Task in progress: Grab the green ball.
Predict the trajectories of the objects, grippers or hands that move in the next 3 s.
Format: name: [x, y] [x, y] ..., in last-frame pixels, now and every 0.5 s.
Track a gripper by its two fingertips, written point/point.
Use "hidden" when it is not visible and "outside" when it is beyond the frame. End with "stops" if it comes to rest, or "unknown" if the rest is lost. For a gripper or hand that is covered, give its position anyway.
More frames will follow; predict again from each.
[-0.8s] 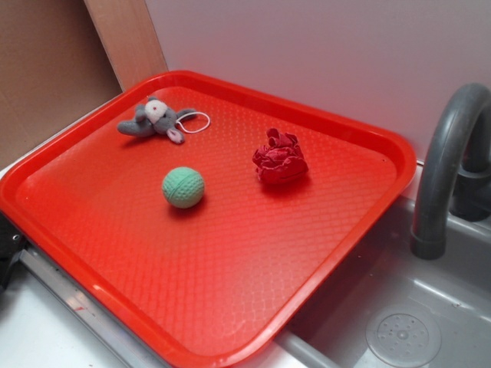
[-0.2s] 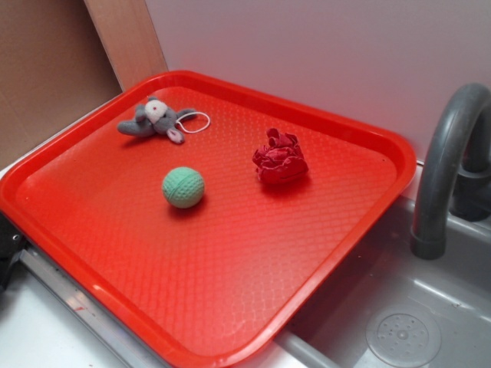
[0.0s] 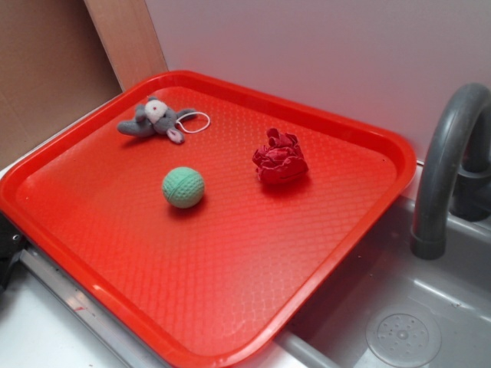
green ball: [183, 187] [183, 187] [183, 187] [183, 188] [182, 189] [168, 158] [104, 74]
robot's right gripper: outside [72, 48]/[56, 80] [169, 117]/[150, 151] [210, 167]/[197, 203] [207, 191]/[194, 224] [190, 179]/[182, 202] [130, 84]/[138, 99]

